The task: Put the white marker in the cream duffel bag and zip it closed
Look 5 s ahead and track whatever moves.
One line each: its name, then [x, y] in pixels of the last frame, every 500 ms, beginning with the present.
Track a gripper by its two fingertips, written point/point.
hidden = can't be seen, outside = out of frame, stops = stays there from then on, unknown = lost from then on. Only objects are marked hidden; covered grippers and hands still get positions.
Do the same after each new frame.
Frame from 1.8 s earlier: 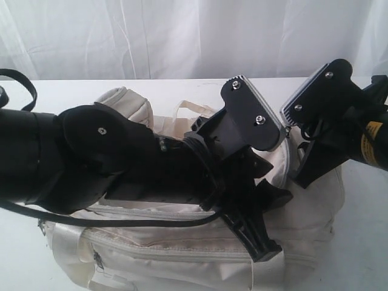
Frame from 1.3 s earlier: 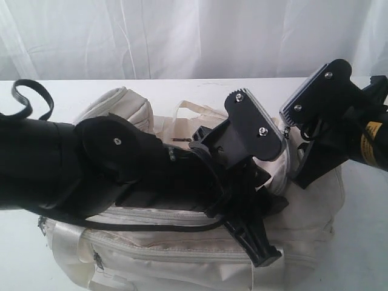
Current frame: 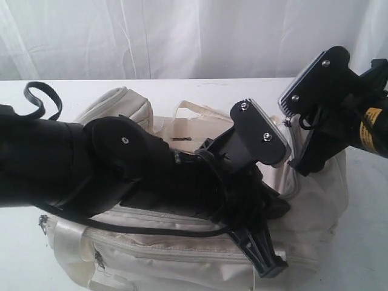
cream duffel bag: [195, 196] [205, 200] [206, 200] [204, 198] [204, 198] [205, 199] [204, 200] [194, 193] [179, 180] stops
robot's left gripper: [246, 140]/[252, 145] [263, 154]/[270, 160] [264, 155]/[270, 161] [260, 147]/[267, 153] [259, 144]/[265, 150] [265, 159]/[280, 175] [262, 153]/[278, 171] [223, 112]/[243, 127] [202, 69]/[223, 82] [210, 65]/[231, 78] [154, 51]/[192, 66]
robot's right gripper: [302, 108]/[303, 107] [305, 107]/[306, 107] [312, 105]/[313, 104] [302, 98]/[303, 97] [300, 97]/[301, 96] [297, 97]/[313, 83] [319, 81]/[344, 70] [337, 86]/[365, 76] [338, 133]/[365, 127] [325, 135]/[350, 129] [320, 136]/[346, 129]

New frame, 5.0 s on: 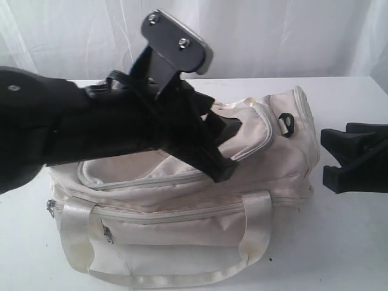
cream duffel bag: [181, 179] [181, 179] [181, 179] [166, 181] [156, 181] [155, 181] [156, 180] [138, 178] [125, 176] stops
robot's left gripper: [154, 51]/[192, 66] [98, 43]/[128, 53] [88, 66]/[98, 69] [26, 107]/[36, 110] [3, 117]/[13, 118] outside/[4, 39] [29, 74]/[39, 75] outside/[9, 98] outside outside/[1, 55] outside
robot's right gripper: [320, 136]/[346, 129] [294, 102]/[295, 102] [228, 107]/[229, 107] [262, 130]/[262, 130] [268, 129]/[268, 129] [235, 84]/[235, 84] [224, 107]/[224, 107] [234, 121]/[234, 121] [236, 128]/[236, 128] [243, 82]/[243, 82] [265, 70]/[265, 69]

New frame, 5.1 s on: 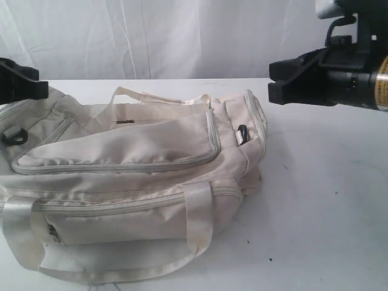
robot's right gripper: [272, 69]/[272, 69] [306, 57]/[306, 57] [321, 39]/[321, 39] [358, 7]/[359, 7] outside outside outside outside outside outside outside

